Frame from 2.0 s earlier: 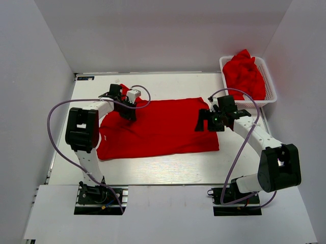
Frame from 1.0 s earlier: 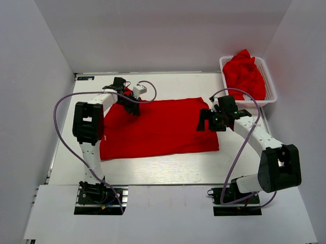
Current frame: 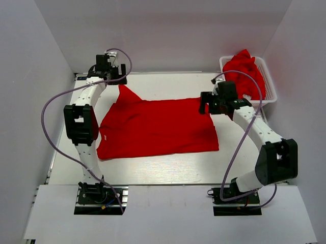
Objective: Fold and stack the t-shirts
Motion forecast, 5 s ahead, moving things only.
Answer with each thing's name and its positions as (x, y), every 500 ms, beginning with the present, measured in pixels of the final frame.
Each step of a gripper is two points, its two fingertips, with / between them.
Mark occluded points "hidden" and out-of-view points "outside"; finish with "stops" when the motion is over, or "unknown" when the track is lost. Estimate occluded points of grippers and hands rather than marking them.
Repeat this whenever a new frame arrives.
robot's left gripper: (112, 82)/(126, 82) (115, 87)/(127, 85) (120, 84)/(126, 83) (122, 85)/(122, 85) (122, 87)/(122, 87) (123, 87)/(123, 87) (123, 87)/(123, 87) (123, 87)/(123, 87) (123, 86)/(123, 86) (120, 84)/(120, 84) (113, 107)/(113, 107)
robot's right gripper: (199, 110)/(214, 110) (195, 98)/(210, 97) (195, 99)/(209, 98) (193, 101)/(204, 99) (196, 100)/(201, 99) (197, 99)/(204, 98) (199, 99)/(206, 97) (201, 97)/(208, 96) (205, 94)/(205, 94) (206, 95)/(206, 95) (210, 98)/(210, 98)

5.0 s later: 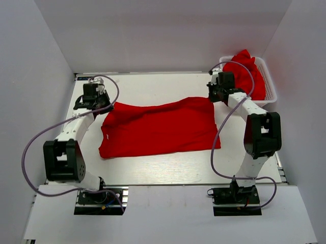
red t-shirt: (160, 128) (160, 131) (160, 133) (159, 135) (159, 135) (159, 134) (158, 120) (156, 117) stops
robot's left gripper: (113, 107)/(113, 107) (109, 120)/(109, 120) (111, 139)/(111, 139) (110, 149)/(113, 146) (98, 137)/(112, 127) (118, 133)/(130, 125) (123, 111)/(134, 104) (156, 81)/(165, 78) (163, 80)/(173, 77) (154, 69)/(166, 67) (123, 109)/(139, 106)
robot's right gripper: (210, 98)/(210, 98) (212, 102)/(212, 102) (213, 109)/(213, 109) (213, 119)/(214, 119) (211, 119)/(226, 120) (195, 122)/(208, 123) (193, 130)/(205, 131) (151, 157)/(158, 147) (143, 166)/(146, 154) (146, 154)/(152, 141) (160, 157)/(172, 148)

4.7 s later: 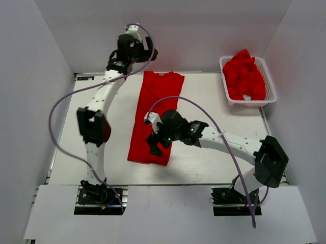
red t-shirt: (155, 118) (155, 118) (155, 118) (156, 118) (156, 117) (157, 113) (157, 104) (157, 102) (157, 101) stops
robot's left gripper: (143, 54)/(157, 53) (117, 138)/(132, 135) (119, 156)/(133, 153) (126, 156)/(133, 154) (133, 159)/(133, 159) (136, 143)/(136, 143) (139, 114)/(139, 114) (141, 101)/(141, 101) (142, 99)/(142, 99) (137, 87)/(149, 82) (128, 93)/(141, 89)
robot's right gripper: (150, 152)/(157, 139) (160, 159)/(172, 151) (159, 163)/(173, 158) (160, 162)/(170, 159) (166, 162)/(166, 162) (168, 153)/(168, 153) (169, 120)/(169, 120) (170, 109)/(170, 109) (172, 107)/(172, 107) (167, 91)/(177, 96) (173, 91)/(184, 95)

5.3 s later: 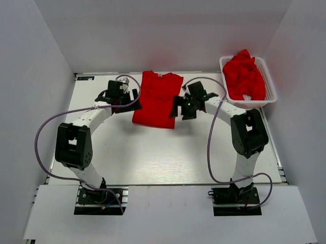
red t-shirt: (157, 100) (157, 100) (157, 105) (156, 112) (156, 120) (155, 119) (155, 117) (155, 114) (157, 114) stops
robot's left gripper: (127, 110)/(141, 107) (129, 119)/(142, 118) (134, 121)/(140, 121) (138, 127)/(138, 127) (137, 135)/(137, 135) (134, 128)/(134, 128) (132, 109)/(132, 109) (136, 102)/(136, 102) (141, 101)/(141, 101) (134, 87)/(147, 84) (134, 107)/(147, 106)
robot's right gripper: (170, 117)/(182, 119) (166, 126)/(178, 127) (165, 124)/(175, 126) (172, 130)/(172, 130) (179, 140)/(179, 140) (176, 124)/(176, 124) (173, 107)/(173, 107) (175, 103)/(175, 103) (177, 103)/(177, 103) (175, 90)/(187, 95) (176, 104)/(188, 106)

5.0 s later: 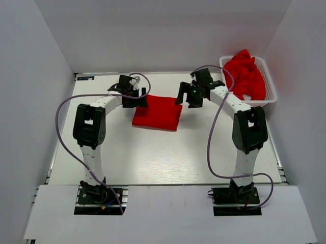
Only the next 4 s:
red t-shirt: (157, 112) (157, 112) (155, 111) (137, 100) (114, 88) (104, 87) (97, 86) (94, 87) (91, 87)
robot's left gripper: (134, 107)/(147, 106) (139, 111)/(145, 111) (143, 110)/(143, 110) (127, 91)/(127, 91) (97, 80)/(97, 80) (90, 81)/(90, 81) (77, 79)/(84, 80) (78, 78)/(93, 79) (123, 91)/(138, 91)
robot's right gripper: (176, 104)/(188, 106) (182, 108)/(196, 111) (199, 105)/(214, 108) (204, 105)/(219, 109) (200, 100)/(216, 103) (198, 98)/(214, 101) (197, 100)/(212, 103) (196, 100)/(211, 103) (198, 113)/(214, 116)

